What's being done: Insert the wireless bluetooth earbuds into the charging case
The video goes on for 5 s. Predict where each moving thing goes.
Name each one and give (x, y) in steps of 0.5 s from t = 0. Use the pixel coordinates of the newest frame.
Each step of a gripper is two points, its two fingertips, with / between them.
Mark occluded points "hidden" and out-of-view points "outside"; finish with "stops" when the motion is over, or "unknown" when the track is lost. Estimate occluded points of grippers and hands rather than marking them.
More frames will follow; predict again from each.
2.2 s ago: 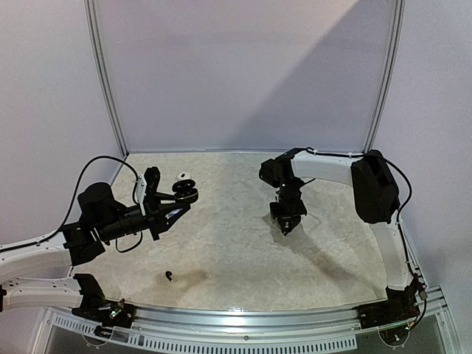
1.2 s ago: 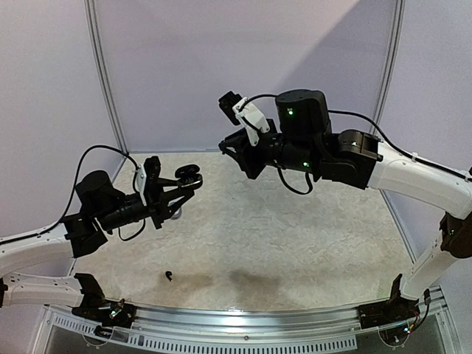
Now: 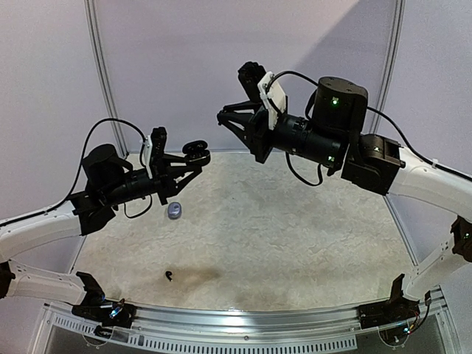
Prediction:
black charging case: (197, 153) (201, 161) (204, 161) (202, 161) (201, 161) (200, 160) stops
black earbud: (220, 119) (214, 138) (207, 157) (206, 157) (205, 156) (204, 154) stops
robot's left gripper: (197, 162)/(200, 168) (202, 168)/(204, 176) (205, 169)/(207, 178) (203, 166)/(205, 174) (202, 171)/(205, 179) (201, 169)/(205, 177) (201, 169)/(204, 176) (200, 168)/(204, 174) stops
robot's right gripper: (218, 117)/(223, 112) (211, 137)/(215, 130) (209, 152)/(212, 145) (208, 153)/(211, 146) (205, 154)/(209, 147) (206, 153)/(210, 146) (206, 152)/(209, 145) (203, 148)/(207, 142) stops

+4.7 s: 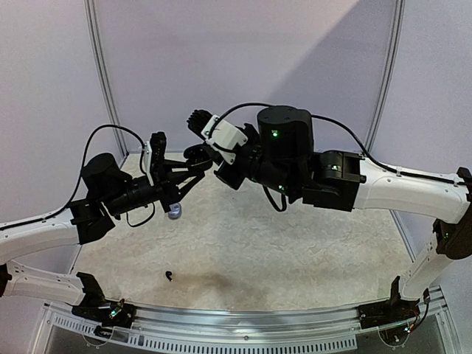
black charging case: (198, 158) (198, 158) (197, 161) (197, 164) (198, 173) (201, 185) (202, 186) (204, 187) (205, 190) (212, 214) (217, 234)
black earbud: (202, 153) (200, 155) (200, 158) (200, 161) (203, 164) (207, 179) (207, 182) (208, 185) (212, 184) (227, 184) (240, 183)
robot's left gripper: (200, 167)/(203, 173) (199, 166)/(202, 172) (198, 165)/(202, 172) (197, 167)/(201, 174) (197, 178)/(202, 185) (201, 190)/(206, 198) (201, 189)/(206, 198) (204, 191)/(208, 200) (205, 193)/(209, 202) (215, 212)/(216, 222) (218, 233)/(217, 244)
robot's right gripper: (203, 148)/(207, 142) (201, 152)/(205, 145) (200, 151)/(204, 144) (199, 152)/(203, 146) (201, 152)/(205, 145) (207, 175)/(210, 169) (206, 178)/(210, 171) (207, 181)/(210, 174) (211, 181)/(215, 175) (237, 165)/(241, 158) (239, 181)/(242, 174)

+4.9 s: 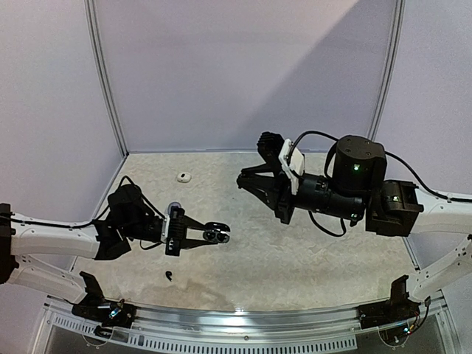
black charging case: (217, 233) (217, 237) (216, 237) (217, 229) (210, 197) (206, 187) (206, 185) (205, 184) (204, 183) hidden hidden
black earbud: (240, 183) (242, 185) (243, 183) (243, 182) (219, 191) (210, 187) (209, 185) (207, 182) hidden hidden hidden
robot's left gripper: (218, 231)/(217, 242) (217, 233)/(216, 244) (217, 232)/(216, 243) (216, 229)/(216, 239) (208, 200)/(212, 208) (204, 192)/(209, 199) (204, 191)/(209, 198) (204, 190)/(208, 197) (204, 188)/(209, 195) (206, 192)/(210, 198) (206, 192)/(210, 199)
robot's right gripper: (238, 181)/(242, 174) (241, 182)/(244, 176) (242, 180)/(246, 174) (242, 180)/(246, 174) (219, 187)/(222, 182) (210, 184)/(215, 179) (210, 180)/(215, 175) (212, 177)/(216, 172) (210, 176)/(214, 171) (211, 182)/(214, 176) (211, 184)/(213, 178)

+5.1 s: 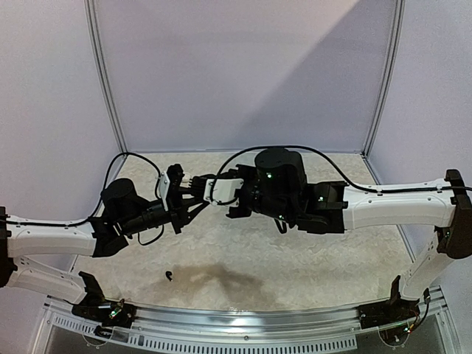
black earbud: hidden hidden hidden hidden hidden hidden (211, 179) (214, 164) (254, 164) (262, 233) (266, 248)
robot's right gripper: (211, 184)/(212, 178) (210, 183)/(212, 176) (209, 183)/(211, 174) (209, 184)/(211, 174) (210, 182)/(211, 177) (211, 181)/(213, 176) (212, 178)/(214, 173) (214, 161)/(216, 156) (252, 158)/(255, 155) (260, 232)/(263, 231) (266, 253)/(271, 251)

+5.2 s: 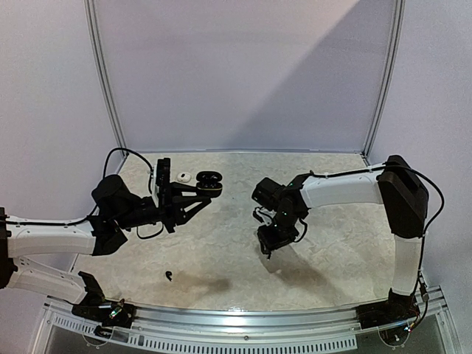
black charging case: (209, 184) (208, 176) (198, 150) (192, 145) (190, 143) (188, 143) (189, 143) (190, 144) (190, 147) (191, 152) (199, 154)
robot's left gripper: (208, 191)/(209, 198) (207, 183)/(209, 190) (199, 159)/(199, 165) (194, 154)/(194, 160) (193, 153)/(193, 160) (192, 153)/(191, 160) (193, 154)/(192, 160) (194, 155)/(193, 161) (194, 157)/(193, 164) (193, 154)/(192, 173) (198, 170)/(198, 187)
robot's right gripper: (263, 252)/(275, 247) (256, 203)/(275, 192) (222, 165)/(233, 140) (206, 163)/(211, 145) (199, 161)/(202, 151) (193, 167)/(196, 154) (193, 166)/(196, 153) (194, 161)/(197, 148) (195, 160)/(197, 154) (197, 166)/(199, 159) (205, 169)/(207, 161)

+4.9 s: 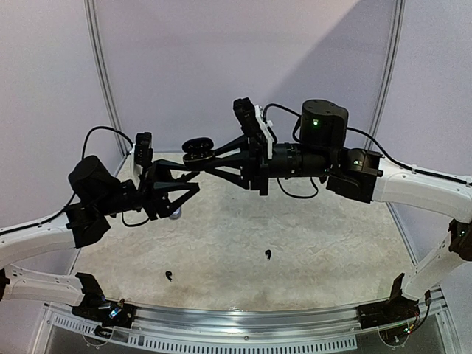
black charging case: (198, 153) (200, 159) (200, 159) (200, 159) (200, 158) (200, 161) (200, 160) (200, 160) (197, 160) (192, 182) (194, 200)
robot's left gripper: (198, 170)/(198, 187) (198, 168)/(198, 182) (198, 168)/(198, 181) (198, 166)/(197, 181) (197, 165)/(196, 177) (196, 167)/(196, 173) (198, 167)/(197, 177) (199, 169)/(198, 176) (195, 167)/(196, 174) (189, 196)/(193, 203) (191, 208)/(194, 216)
robot's right gripper: (205, 168)/(207, 160) (206, 173)/(208, 165) (206, 173)/(208, 165) (206, 173)/(208, 165) (207, 172)/(208, 164) (207, 175)/(208, 167) (206, 174)/(208, 166) (206, 174)/(208, 166) (208, 179)/(217, 157) (256, 184)/(277, 183) (257, 241)/(275, 238)

